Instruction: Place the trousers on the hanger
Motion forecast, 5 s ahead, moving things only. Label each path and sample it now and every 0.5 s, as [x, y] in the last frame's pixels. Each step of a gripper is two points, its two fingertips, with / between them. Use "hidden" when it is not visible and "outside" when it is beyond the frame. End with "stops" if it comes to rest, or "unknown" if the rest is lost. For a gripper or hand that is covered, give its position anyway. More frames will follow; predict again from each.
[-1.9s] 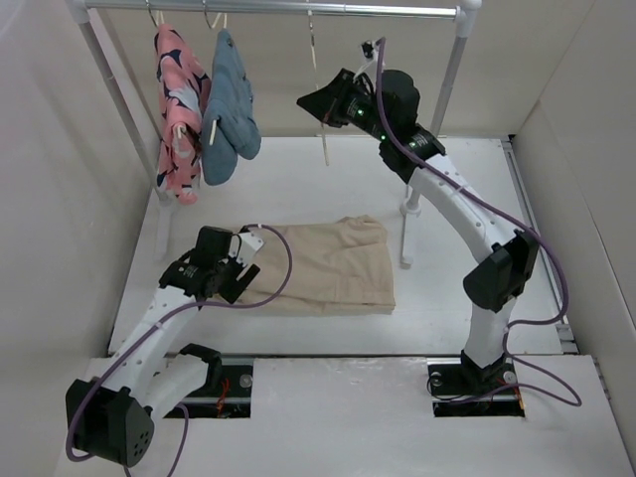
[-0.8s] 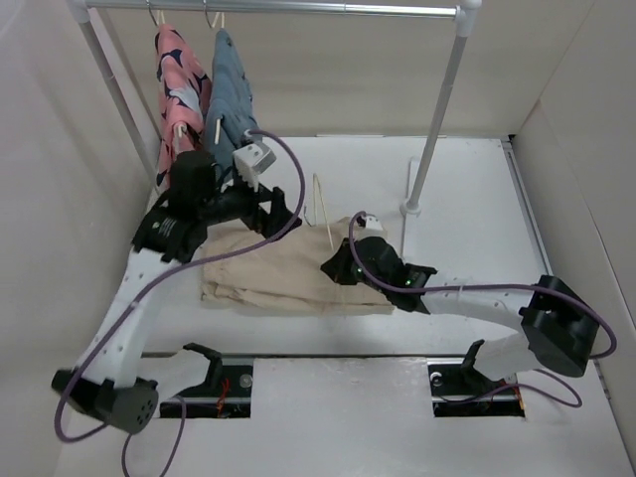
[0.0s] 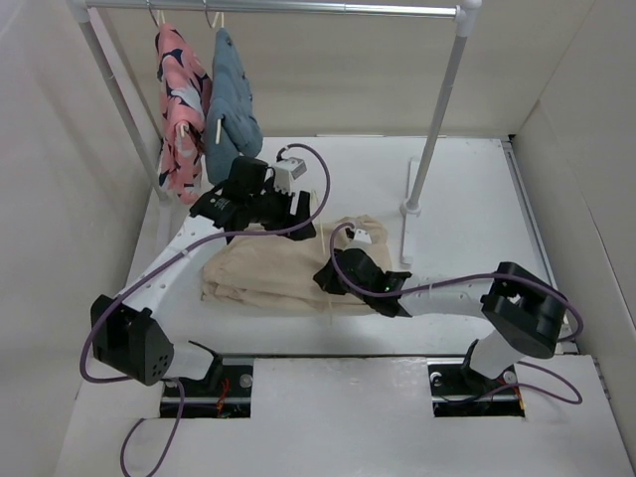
beige trousers: [302, 267] [302, 267] [302, 267] [302, 267] [299, 266] [283, 261] [274, 261] [269, 262] [266, 263] [257, 262] [257, 261]
cream hanger with metal hook: [323, 253] [323, 254] [312, 256] [305, 259] [309, 268] [306, 266] [303, 265] [302, 264] [299, 264] [291, 260] [292, 259]
robot's left gripper: [295, 224]/[315, 232] [303, 230]/[306, 231] [287, 239]/[289, 239] [291, 235]/[293, 234] [289, 248]/[291, 247] [288, 244]/[290, 243] [283, 243]/[285, 242] [282, 242]/[284, 241] [282, 240]/[284, 240] [285, 234]/[287, 233] [289, 233]/[291, 232]
robot's right gripper: [315, 276]/[315, 276] [311, 276]/[312, 276] [303, 276]/[328, 274] [363, 269]/[394, 278] [374, 290]/[380, 292] [315, 244]/[315, 244] [289, 299]/[297, 295] [289, 246]/[301, 237] [301, 244]/[301, 244] [273, 254]/[273, 254] [276, 247]/[278, 247]

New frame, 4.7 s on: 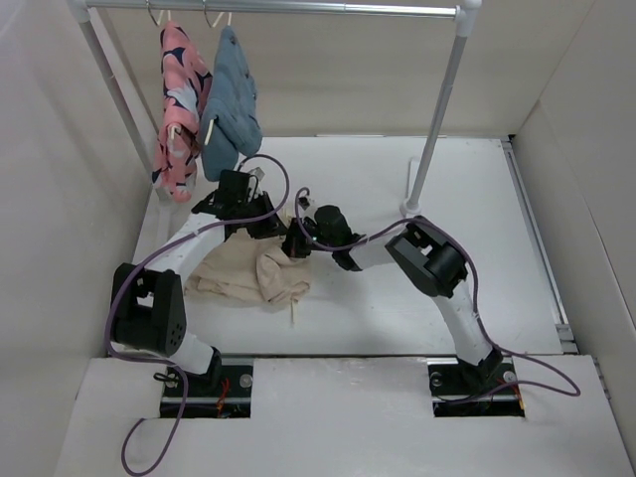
beige trousers: [254, 261] [258, 261] [262, 260] [262, 260] [262, 260] [262, 260] [261, 258] [260, 258] [257, 258] [248, 265] [239, 282]
robot's left gripper: [287, 232]/[289, 231] [287, 234]/[289, 233] [286, 235]/[288, 234] [289, 230]/[292, 228] [290, 232]/[296, 229] [287, 229]/[297, 225] [284, 227]/[295, 222] [287, 220]/[298, 216] [281, 212]/[292, 207] [265, 205]/[283, 203] [246, 208]/[275, 210]
robot's right gripper: [270, 251]/[270, 251] [288, 237]/[291, 237] [287, 236]/[292, 234] [286, 241]/[299, 235] [283, 238]/[298, 231] [279, 236]/[295, 228] [277, 236]/[292, 227] [276, 239]/[291, 229] [277, 229]/[281, 228] [272, 230]/[273, 229] [265, 240]/[266, 239]

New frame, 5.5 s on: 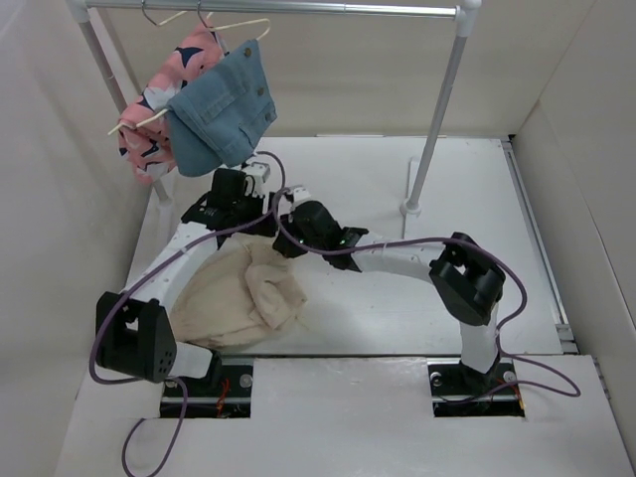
beige trousers: [238, 290] [263, 271] [262, 270] [261, 272] [260, 277] [258, 275] [261, 275] [283, 267] [301, 268] [308, 267] [303, 261]
cream hanger with metal hook: [287, 261] [312, 244] [310, 244] [311, 246] [314, 250] [314, 255] [315, 255] [329, 259] [346, 262] stops
robot's left gripper: [254, 221]/[279, 228] [286, 255]/[308, 274] [287, 231]/[314, 249] [290, 246]/[292, 248] [285, 246]/[286, 248] [292, 233]/[293, 234] [287, 230]/[289, 232] [254, 245]/[258, 247] [270, 218]/[295, 242] [305, 230]/[307, 231] [283, 215]/[288, 218]
robot's right gripper: [277, 243]/[278, 243] [315, 217]/[315, 217] [313, 218]/[314, 218] [315, 219]/[316, 219] [312, 221]/[314, 221] [306, 226]/[307, 226] [315, 232]/[316, 232] [348, 227]/[350, 227] [359, 231]/[360, 231] stops

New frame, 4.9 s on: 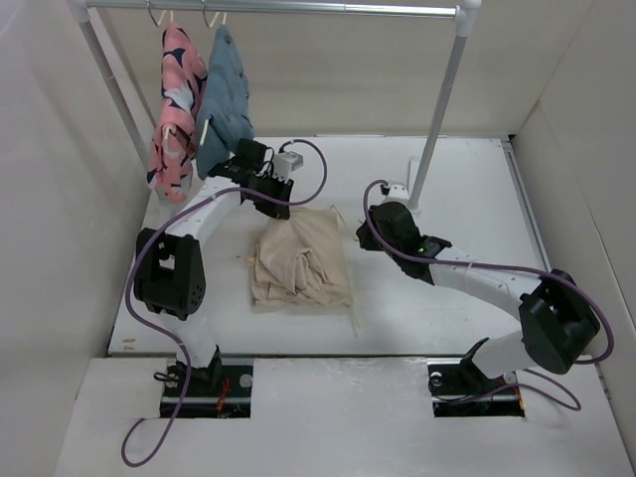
beige trousers: [302, 260] [305, 264] [305, 264] [305, 266] [305, 263] [303, 265] [306, 270] [309, 274] [339, 285] [354, 283] [351, 269]
cream hanger with metal hook: [350, 263] [353, 265] [353, 265] [353, 265] [348, 258] [344, 253] [340, 251] [338, 250] [348, 253] [353, 251] [355, 233]
robot's left gripper: [286, 214]/[289, 216] [266, 212]/[282, 218] [290, 224]/[304, 244] [304, 271]/[305, 273] [269, 293]/[271, 324] [294, 215]/[309, 256] [321, 201]/[332, 240] [330, 201]/[337, 231] [341, 219]/[342, 222] [327, 201]/[327, 204] [321, 186]/[322, 190]
robot's right gripper: [360, 231]/[360, 231] [361, 233]/[361, 233] [361, 234]/[361, 234] [361, 234]/[361, 234] [355, 223]/[355, 223] [347, 220]/[348, 220] [345, 214]/[346, 214] [343, 216]/[344, 216] [346, 213]/[347, 213] [354, 229]/[380, 205] [353, 260]/[373, 237]

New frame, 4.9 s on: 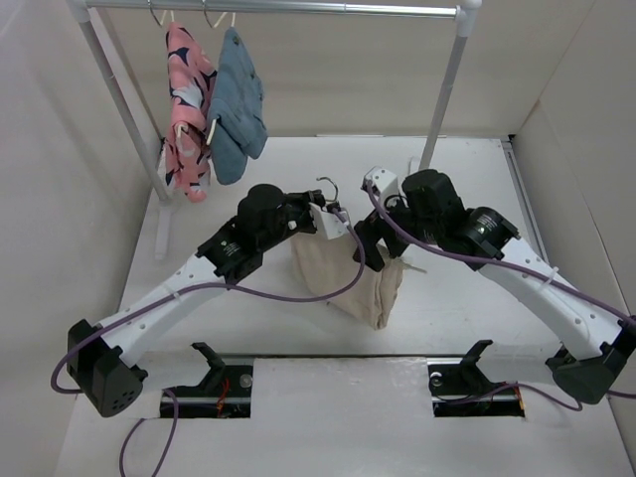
beige trousers: [349, 271] [360, 259] [386, 249] [382, 208] [371, 143] [377, 107] [381, 100] [381, 107] [381, 111] [381, 113] [383, 116]
cream hanger with metal hook: [353, 235] [369, 226] [389, 218] [392, 179] [392, 116] [397, 83] [400, 78] [400, 81] [401, 81] stops
robot's left gripper: [321, 191]/[322, 194] [321, 186]/[323, 190] [316, 174]/[336, 205] [306, 191]/[326, 220] [290, 198]/[313, 225] [280, 202]/[303, 228] [276, 203]/[301, 228] [276, 205]/[301, 230] [273, 204]/[300, 232] [243, 229]/[278, 248] [212, 244]/[251, 249]
robot's right gripper: [354, 256]/[375, 231] [361, 255]/[371, 244] [379, 238]/[391, 229] [385, 221]/[398, 212] [375, 134]/[392, 125] [381, 97]/[397, 91] [384, 88]/[399, 83] [379, 106]/[413, 95] [402, 106]/[442, 92] [505, 176]/[544, 185] [462, 243]/[490, 265]

